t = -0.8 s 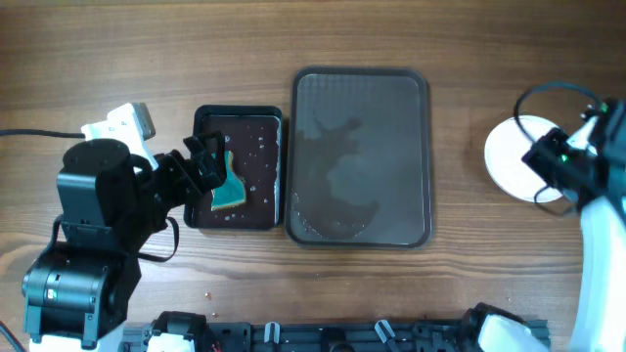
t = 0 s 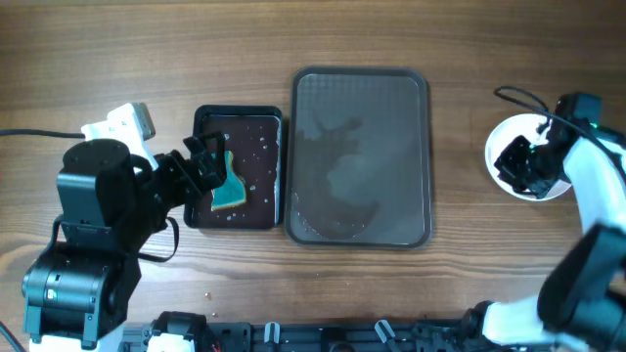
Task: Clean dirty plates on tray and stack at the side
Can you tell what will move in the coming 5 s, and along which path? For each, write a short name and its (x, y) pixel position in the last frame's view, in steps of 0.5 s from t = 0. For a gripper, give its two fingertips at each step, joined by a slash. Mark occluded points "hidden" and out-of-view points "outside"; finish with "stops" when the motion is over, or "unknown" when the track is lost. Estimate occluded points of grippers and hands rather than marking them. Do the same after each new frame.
robot's left gripper: (169, 155)/(219, 136) (169, 155)/(219, 136) (169, 155)/(219, 136) (169, 155)/(219, 136) (168, 155)/(219, 136) (168, 155)/(219, 136) (168, 155)/(219, 136) (148, 158)/(195, 140) (163, 191)/(204, 182) (170, 191)/(210, 182) (170, 191)/(210, 182)
robot's right gripper: (499, 175)/(499, 175) (403, 184)/(437, 169) (413, 185)/(464, 160) (433, 181)/(489, 163) (427, 189)/(477, 176) stops

